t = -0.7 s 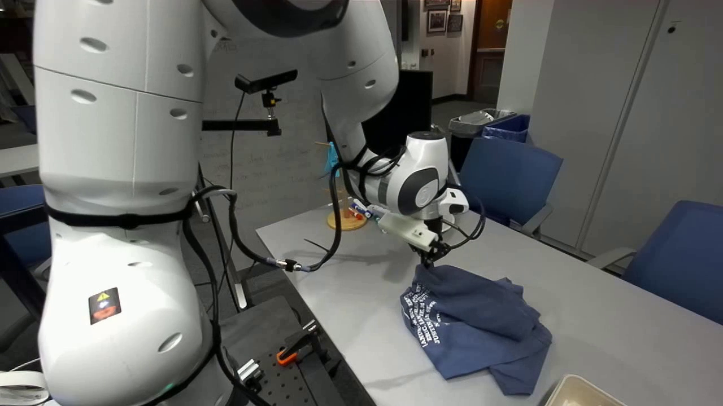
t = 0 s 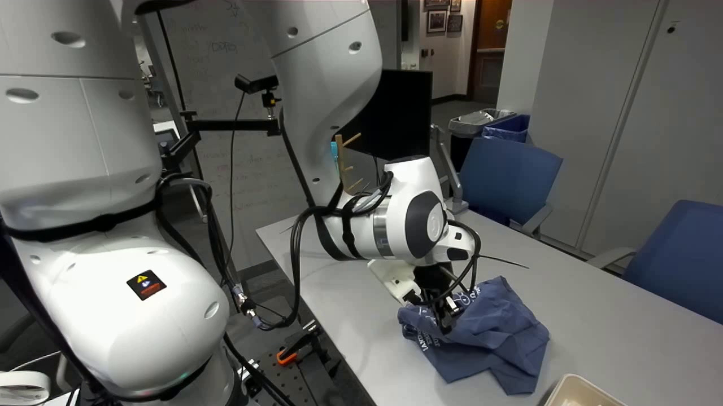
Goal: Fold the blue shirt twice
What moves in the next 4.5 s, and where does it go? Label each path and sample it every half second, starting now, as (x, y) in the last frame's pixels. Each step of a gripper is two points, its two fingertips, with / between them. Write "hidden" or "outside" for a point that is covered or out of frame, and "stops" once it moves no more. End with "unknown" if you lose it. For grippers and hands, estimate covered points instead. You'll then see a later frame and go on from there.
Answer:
gripper: (445, 329)/(443, 327) (439, 353)/(425, 336) (437, 329)/(412, 306) (435, 327)/(405, 307) (435, 329)/(404, 308) (438, 329)/(409, 308) (456, 289)/(424, 270) (473, 235)/(435, 220) stops

